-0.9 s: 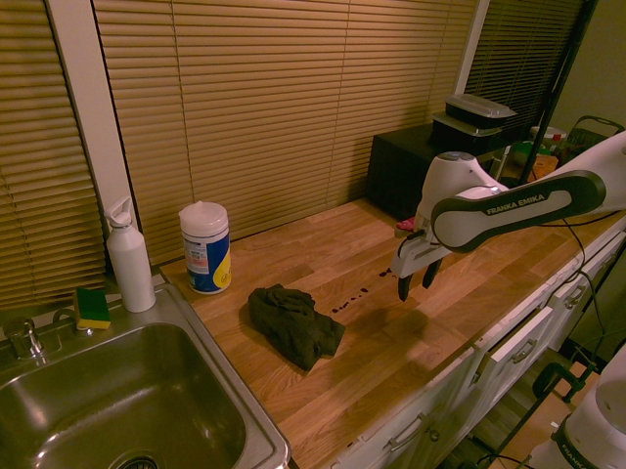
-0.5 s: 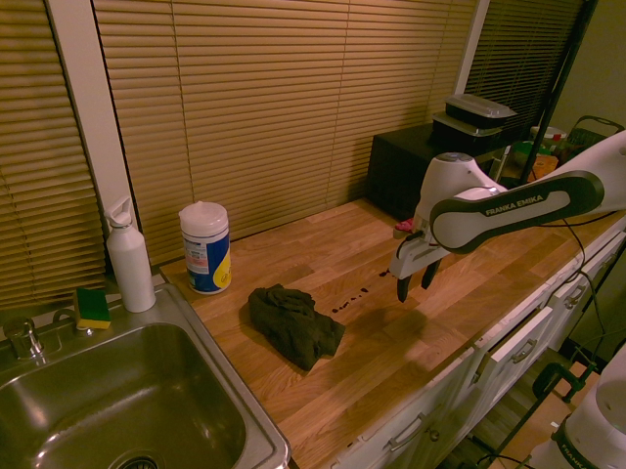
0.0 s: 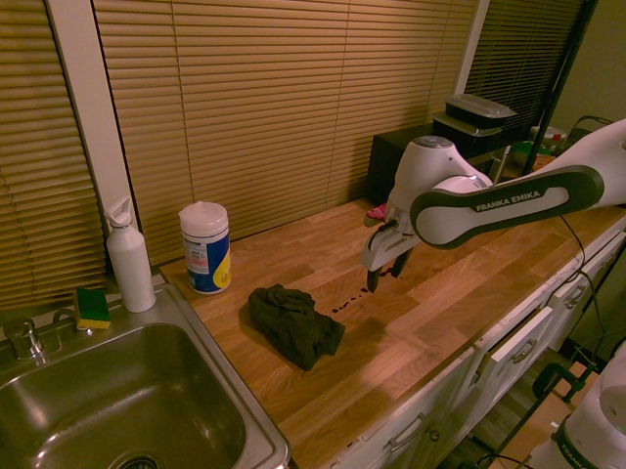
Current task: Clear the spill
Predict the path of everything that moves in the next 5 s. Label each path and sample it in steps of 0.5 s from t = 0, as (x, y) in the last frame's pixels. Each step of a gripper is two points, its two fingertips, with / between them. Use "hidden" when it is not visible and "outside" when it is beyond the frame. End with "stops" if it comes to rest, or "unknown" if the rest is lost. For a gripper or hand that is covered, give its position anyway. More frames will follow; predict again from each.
dark green cloth: (296, 325) (296, 325) (296, 325) (296, 325) (296, 325) (297, 325) (298, 325) (302, 323) (321, 312) (355, 295) (377, 284)
gripper: (401, 273)/(379, 287) (365, 280)/(343, 296) (329, 287)/(305, 306) (310, 299)/(284, 317) (306, 307)/(280, 325) (305, 311)/(279, 328) (304, 313)/(286, 325) (302, 315)/(295, 319) (323, 303)/(317, 306) (357, 289)/(351, 292) (383, 276)/(377, 278)

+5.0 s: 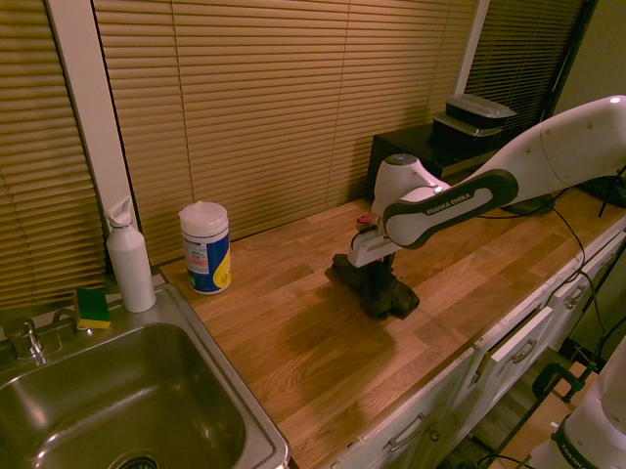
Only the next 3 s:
dark green cloth: (377, 284) (398, 275) (396, 278) (392, 282) (375, 293) (346, 308) (318, 324)
gripper: (383, 276)/(377, 278) (401, 269)/(395, 271) (421, 264)/(416, 266) (402, 272)/(397, 274) (378, 285)/(372, 287) (346, 298)/(341, 302) (309, 316)/(303, 320)

